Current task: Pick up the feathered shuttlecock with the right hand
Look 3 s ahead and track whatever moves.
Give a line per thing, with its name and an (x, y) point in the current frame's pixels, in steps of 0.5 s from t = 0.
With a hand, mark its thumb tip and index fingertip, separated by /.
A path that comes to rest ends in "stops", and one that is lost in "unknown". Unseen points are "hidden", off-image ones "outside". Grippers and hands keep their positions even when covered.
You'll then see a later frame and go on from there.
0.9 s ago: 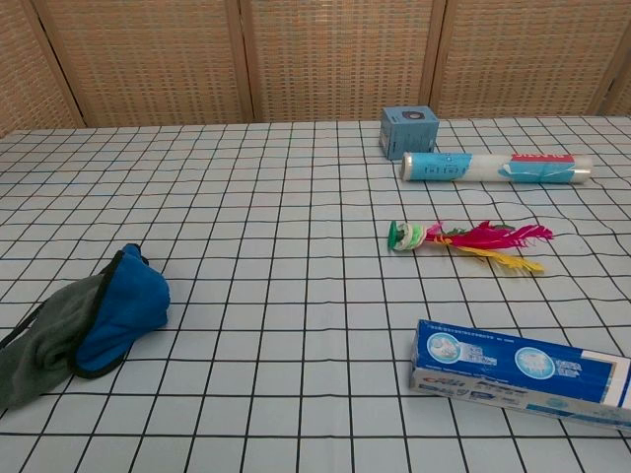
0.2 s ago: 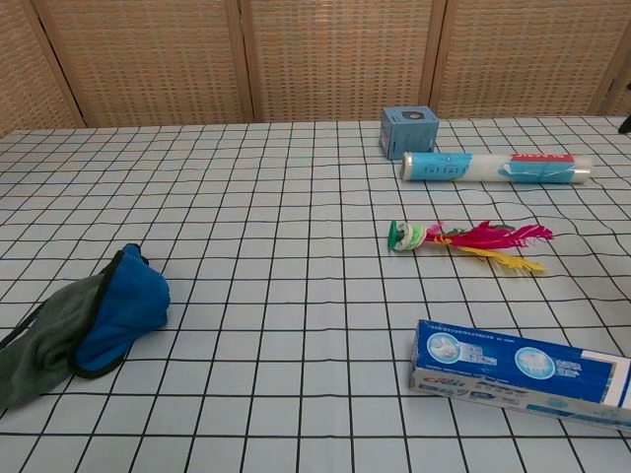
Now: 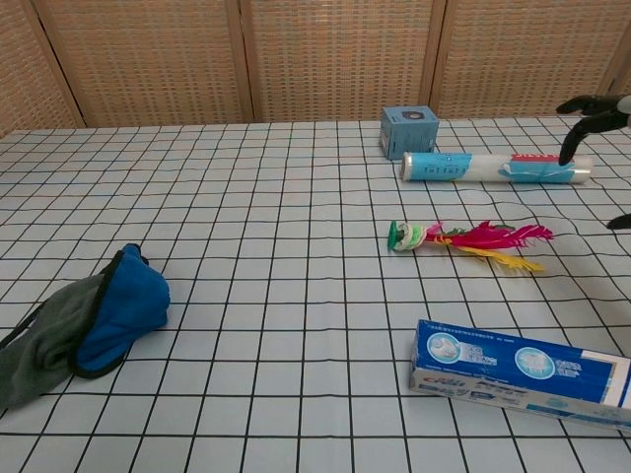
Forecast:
feathered shuttlecock: (466, 241) (466, 241) (466, 241) (468, 229) (475, 191) (488, 189) (472, 204)
five-fingered robot hand: (607, 226)/(562, 165) (541, 223)/(530, 203) (524, 236)/(519, 226) (521, 217)/(517, 209) (517, 159)/(515, 154) (512, 150)/(512, 145) (521, 222)/(496, 182)

